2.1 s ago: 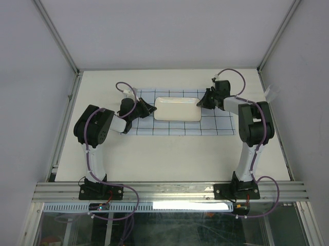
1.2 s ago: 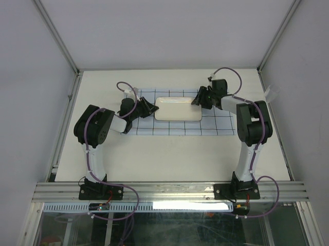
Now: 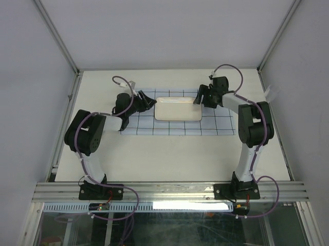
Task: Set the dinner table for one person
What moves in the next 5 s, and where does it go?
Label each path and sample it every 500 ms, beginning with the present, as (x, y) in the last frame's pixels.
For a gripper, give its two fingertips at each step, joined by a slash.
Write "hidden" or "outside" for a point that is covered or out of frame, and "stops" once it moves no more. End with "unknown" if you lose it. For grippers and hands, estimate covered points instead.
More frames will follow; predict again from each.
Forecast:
robot's left gripper: (150, 102)/(156, 101) (144, 97)/(151, 96) (139, 94)/(151, 93) (137, 95)/(150, 93) (137, 97)/(147, 94) (135, 98)/(146, 95) (133, 101)/(145, 99) (132, 102)/(145, 99) (132, 102)/(144, 99) (127, 107)/(140, 103) (116, 112)/(131, 106)
robot's right gripper: (194, 103)/(204, 105) (198, 94)/(209, 96) (202, 90)/(214, 92) (202, 90)/(213, 90) (197, 90)/(213, 90) (191, 94)/(206, 94) (191, 94)/(206, 92) (193, 94)/(207, 93) (189, 98)/(203, 96) stops

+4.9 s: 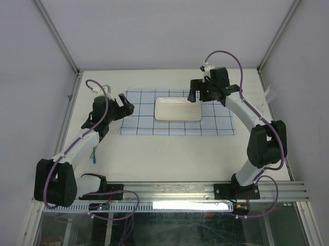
robot's left gripper: (118, 111)/(133, 106) (108, 116)/(124, 109) (97, 126)/(114, 117) (91, 131)/(109, 122) (86, 130)/(105, 122) (83, 132)/(101, 124) (85, 133)/(102, 127) (84, 134)/(100, 128) (84, 131)/(99, 126) (86, 132)/(98, 128) (87, 131)/(96, 128)
robot's right gripper: (188, 99)/(203, 97) (188, 100)/(202, 98) (185, 102)/(199, 100) (180, 106)/(193, 104) (180, 107)/(193, 104) (180, 108)/(193, 106) stops

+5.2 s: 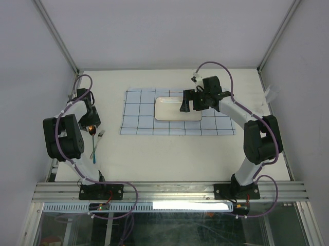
iridescent spoon with blue handle: (93, 143) (90, 143) (84, 143) (84, 142) (86, 141) (88, 137) (91, 129) (96, 124) (98, 119) (99, 114) (101, 113)
robot's left gripper: (87, 130)/(96, 127) (89, 130)/(93, 129) (90, 129)/(92, 129) (90, 126)/(90, 126) (91, 125)/(92, 124) (93, 121)/(93, 121) (96, 112)/(96, 112) (102, 106)/(103, 106) (102, 100)/(102, 100) (102, 97)/(103, 97) (104, 95)/(104, 95)
robot's right gripper: (180, 110)/(193, 108) (180, 110)/(193, 108) (180, 110)/(193, 108) (180, 110)/(193, 108) (180, 110)/(193, 108) (180, 111)/(192, 108) (180, 111)/(192, 109) (177, 112)/(189, 110) (163, 110)/(173, 109) (146, 116)/(154, 114) (124, 121)/(132, 118)

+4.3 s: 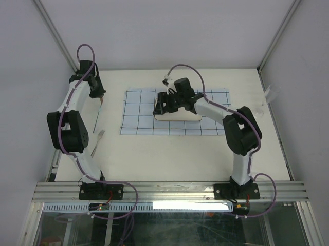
iridescent spoon with blue handle: (98, 114) (100, 113) (103, 113) (108, 112) (111, 112) (115, 112) (117, 113) (118, 113) (117, 112) (118, 111) (119, 106)
robot's left gripper: (102, 96)/(102, 96) (103, 96)/(103, 95) (106, 94)/(106, 94) (110, 93)/(111, 92) (111, 93)/(111, 93) (114, 93)/(115, 92) (117, 94)/(118, 94) (118, 94)/(118, 94) (116, 95)/(121, 92) (110, 86)/(120, 80) (96, 74)/(109, 68)
robot's right gripper: (153, 113)/(161, 111) (129, 118)/(137, 116) (118, 122)/(126, 120) (114, 121)/(122, 119) (113, 118)/(120, 116) (111, 116)/(118, 114) (111, 112)/(114, 111) (114, 111)/(114, 111) (114, 112)/(114, 112) (114, 112)/(114, 112) (117, 109)/(117, 109)

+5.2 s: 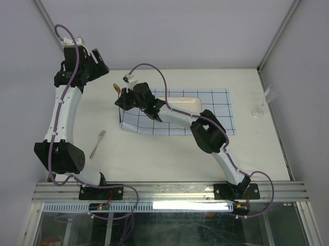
iridescent spoon with blue handle: (119, 102) (136, 98) (154, 95) (172, 91) (191, 97) (205, 103) (209, 107) stops
robot's left gripper: (95, 74)/(108, 68) (95, 78)/(108, 72) (104, 89)/(116, 84) (107, 90)/(119, 84) (109, 91)/(120, 86) (110, 93)/(120, 87) (110, 93)/(121, 88) (111, 95)/(121, 89) stops
robot's right gripper: (116, 103)/(116, 103) (117, 102)/(117, 102) (146, 84)/(146, 84) (170, 90)/(170, 90) (192, 94)/(192, 94) (207, 104)/(207, 104) (211, 108)/(211, 108) (211, 108)/(211, 108) (209, 110)/(209, 110) (208, 107)/(208, 107) (208, 107)/(209, 107)

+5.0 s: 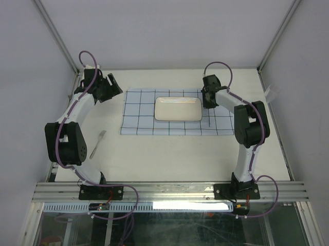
robot's left gripper: (112, 97)/(122, 91) (112, 97)/(122, 91) (112, 97)/(122, 92) (104, 100)/(116, 94) (95, 117)/(108, 113) (96, 129)/(109, 125) (97, 132)/(110, 129) (98, 134)/(111, 131) (97, 133)/(110, 130) (98, 136)/(111, 134) (105, 137)/(110, 136)
robot's right gripper: (208, 107)/(208, 107) (209, 107)/(210, 107) (211, 104)/(213, 104) (210, 94)/(215, 94) stops

